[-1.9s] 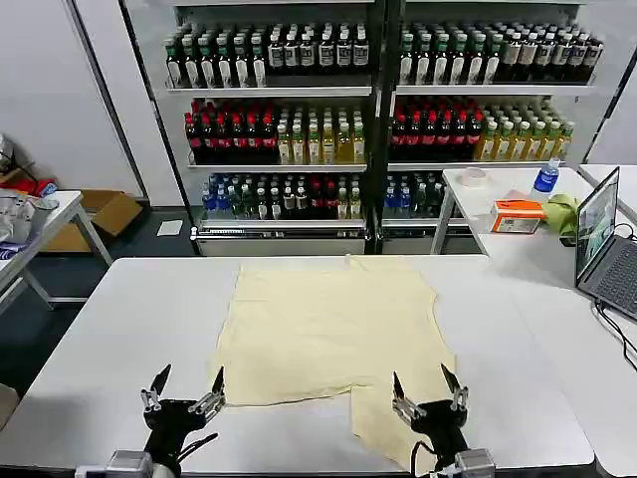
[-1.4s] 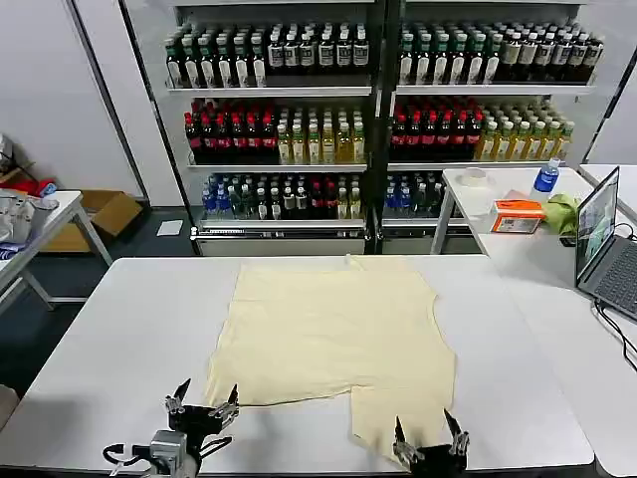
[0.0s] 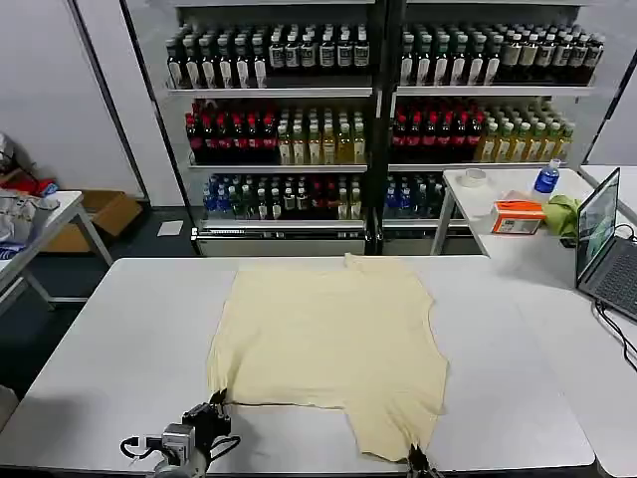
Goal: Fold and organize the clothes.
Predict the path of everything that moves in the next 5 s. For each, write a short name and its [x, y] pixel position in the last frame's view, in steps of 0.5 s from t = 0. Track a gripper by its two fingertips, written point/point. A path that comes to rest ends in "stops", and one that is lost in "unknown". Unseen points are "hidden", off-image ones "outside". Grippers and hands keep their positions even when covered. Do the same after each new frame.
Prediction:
pale yellow T-shirt: [334, 344] [333, 342] [331, 340] [329, 336] [326, 327] [324, 323] stops
robot's left gripper: [225, 390]/[226, 390] [225, 384]/[225, 384] [215, 386]/[215, 386] [215, 374]/[216, 374] [217, 363]/[217, 363] [218, 358]/[218, 358] [201, 344]/[235, 351] [198, 342]/[233, 348] [194, 353]/[228, 357] [213, 358]/[216, 358] [215, 357]/[216, 357]
robot's right gripper: [414, 454]/[414, 454] [420, 440]/[420, 440] [433, 403]/[433, 403] [426, 365]/[426, 365] [413, 333]/[413, 333] [400, 310]/[400, 310] [376, 319]/[408, 310] [379, 327]/[412, 318] [398, 345]/[432, 338] [414, 363]/[423, 362] [415, 368]/[415, 368]

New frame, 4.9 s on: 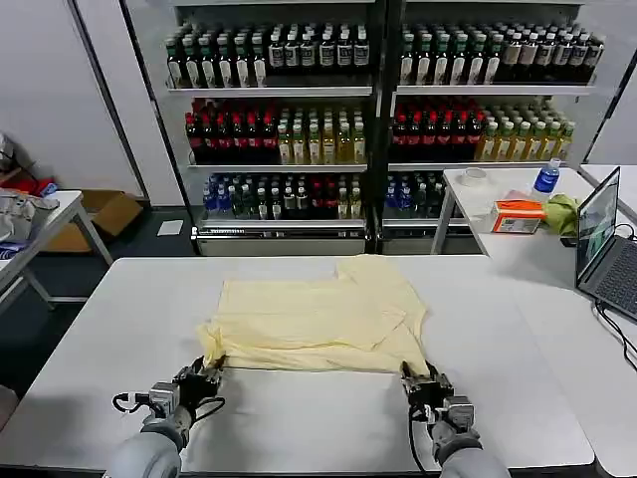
pale yellow T-shirt: [321, 320] [321, 322] [327, 338] [328, 353] [329, 367] [329, 367] [329, 367] [329, 367] [329, 367] [327, 365] [325, 364]
robot's left gripper: [214, 358]/[215, 358] [213, 357]/[214, 357] [213, 372]/[214, 372] [193, 412]/[230, 414] [183, 414]/[223, 416] [177, 377]/[215, 378] [185, 332]/[220, 334] [195, 310]/[227, 312] [207, 311]/[237, 312] [227, 316]/[227, 316] [225, 323]/[226, 323]
robot's right gripper: [415, 368]/[415, 368] [419, 372]/[419, 372] [435, 382]/[435, 382] [432, 409]/[468, 398] [436, 392]/[473, 381] [418, 340]/[453, 333] [385, 297]/[416, 291] [374, 273]/[402, 267] [381, 280]/[408, 276] [391, 284]/[391, 284] [384, 291]/[384, 291]

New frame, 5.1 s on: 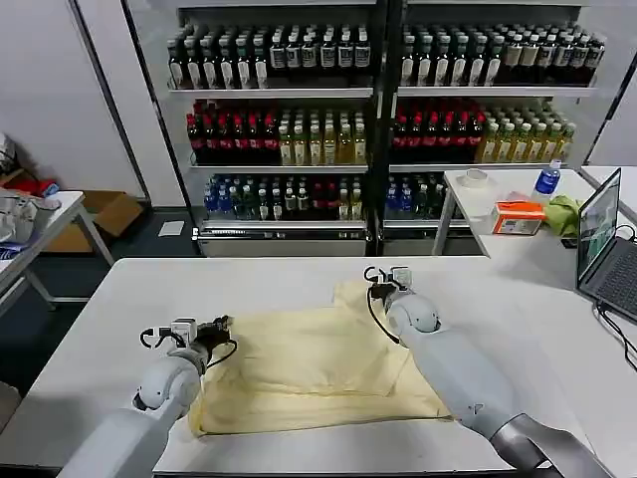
pale yellow T-shirt: [324, 364] [322, 361] [320, 359] [318, 360] [320, 367] [321, 375] [322, 383] stops
robot's left gripper: [226, 323]/[227, 323] [227, 310]/[227, 310] [218, 301]/[218, 301] [209, 308]/[210, 308] [205, 325]/[205, 325] [203, 342]/[203, 342] [202, 364]/[202, 364] [187, 374]/[222, 376] [178, 378]/[213, 376] [205, 386]/[205, 386] [211, 387]/[211, 387]
robot's right gripper: [383, 291]/[383, 291] [379, 273]/[379, 273] [384, 261]/[384, 261] [407, 273]/[407, 273] [422, 301]/[422, 301] [432, 325]/[432, 325] [436, 353]/[436, 353] [413, 374]/[445, 366] [419, 371]/[453, 363] [428, 371]/[462, 364] [433, 369]/[468, 362]

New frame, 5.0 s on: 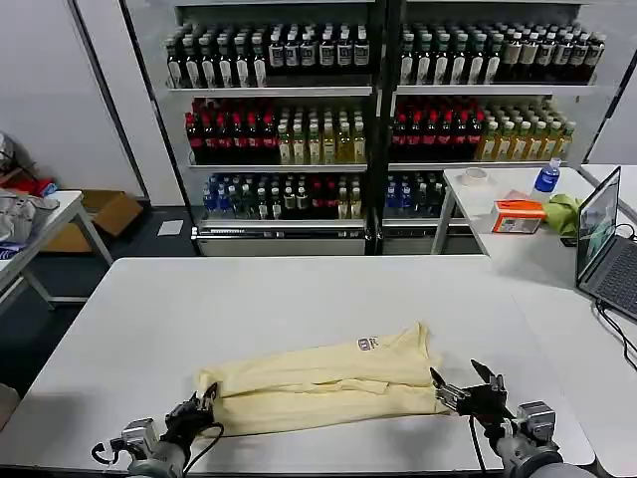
pale yellow T-shirt: [322, 384] [297, 382] [243, 376] [269, 373] [295, 374] [299, 376] [298, 377] [297, 377] [298, 377] [302, 375] [303, 375]
robot's left gripper: [211, 387]/[211, 387] [191, 376]/[191, 376] [133, 349]/[133, 348] [187, 327]/[187, 326] [262, 320]/[262, 320] [291, 336]/[312, 322] [293, 334]/[315, 320] [233, 344]/[258, 332] [236, 369]/[261, 357] [257, 362]/[258, 362] [254, 354]/[255, 354]
robot's right gripper: [433, 369]/[468, 362] [437, 365]/[472, 359] [439, 361]/[474, 355] [442, 366]/[477, 360] [443, 365]/[478, 360] [439, 362]/[475, 357] [436, 359]/[470, 353] [430, 355]/[465, 349] [431, 354]/[465, 348] [433, 356]/[468, 350] [435, 356]/[470, 350]

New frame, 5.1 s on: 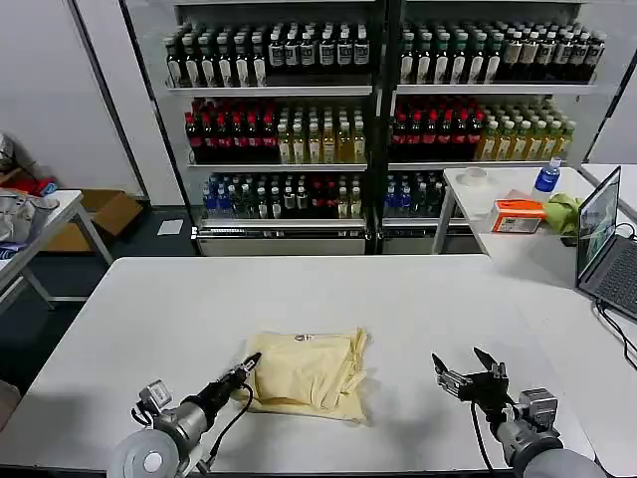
pale yellow T-shirt: [304, 374] [239, 365] [151, 344] [166, 346] [216, 355] [247, 355] [279, 356] stops
robot's left gripper: [255, 354]/[256, 354] [232, 345]/[232, 344] [96, 298]/[97, 298] [171, 323]/[172, 323] [268, 332]/[269, 333] [300, 322]/[332, 329] [294, 315]/[326, 318] [191, 318]/[228, 316] [139, 327]/[181, 322] [127, 333]/[171, 326] [119, 333]/[164, 327]
robot's right gripper: [435, 356]/[471, 350] [435, 353]/[470, 347] [431, 345]/[466, 339] [425, 346]/[460, 339] [425, 349]/[460, 343] [427, 346]/[462, 341] [424, 339]/[459, 333] [405, 329]/[440, 321] [369, 322]/[402, 315] [317, 330]/[346, 330] [310, 333]/[321, 335]

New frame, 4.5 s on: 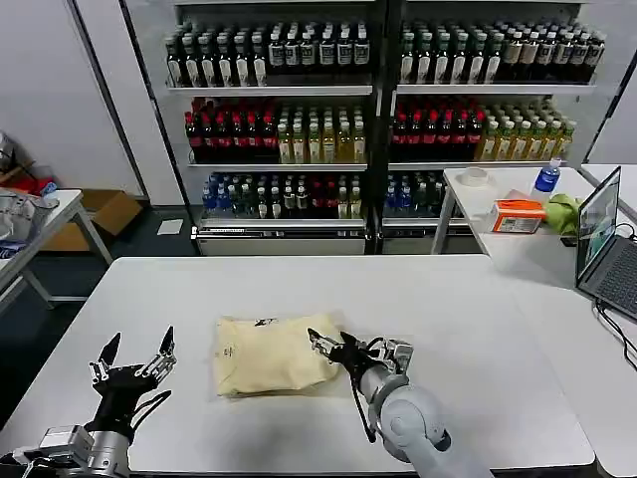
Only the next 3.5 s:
pale yellow T-shirt: [278, 356] [275, 356] [272, 356] [287, 352] [311, 349] [332, 348] stops
robot's left gripper: [127, 333]/[171, 326] [119, 333]/[164, 327] [120, 333]/[164, 327] [120, 333]/[164, 326] [127, 331]/[170, 325] [134, 331]/[177, 324] [134, 333]/[177, 326] [142, 336]/[185, 331]
robot's right gripper: [317, 330]/[346, 330] [310, 333]/[321, 335] [319, 332]/[319, 332] [322, 331]/[322, 331] [348, 328]/[348, 328] [367, 320]/[390, 330] [388, 308]/[419, 308] [393, 310]/[428, 303]

